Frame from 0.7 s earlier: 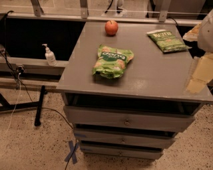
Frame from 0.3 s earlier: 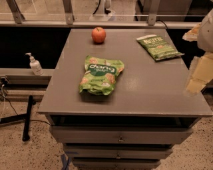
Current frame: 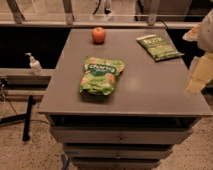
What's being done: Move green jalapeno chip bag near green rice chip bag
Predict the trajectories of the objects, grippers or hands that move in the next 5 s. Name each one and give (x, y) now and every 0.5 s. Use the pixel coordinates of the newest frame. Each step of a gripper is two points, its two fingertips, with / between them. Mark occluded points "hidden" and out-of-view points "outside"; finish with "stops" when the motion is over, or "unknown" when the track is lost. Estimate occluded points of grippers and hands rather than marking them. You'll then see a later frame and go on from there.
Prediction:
robot gripper: (188, 93)/(183, 38) (189, 88)/(188, 35) (180, 79)/(185, 31) (166, 69)/(179, 28) (158, 65)/(173, 30) (153, 64)/(167, 36) (150, 62)/(162, 42) (153, 56)/(159, 46) (155, 53)/(157, 49) (155, 53)/(157, 50) (153, 54)/(154, 51)

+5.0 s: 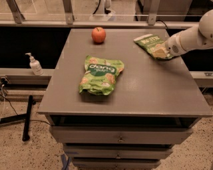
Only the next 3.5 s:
green Kettle jalapeno chip bag: (154, 47) (150, 48) (145, 53) (141, 61) (141, 67) (142, 72) (144, 77) (144, 77)
robot gripper: (153, 54)/(154, 51) (148, 51)/(149, 48) (147, 55)/(147, 52) (147, 64)/(147, 61) (149, 72)/(149, 68) (152, 79)/(151, 75) (154, 90)/(150, 73) (165, 96)/(157, 60)

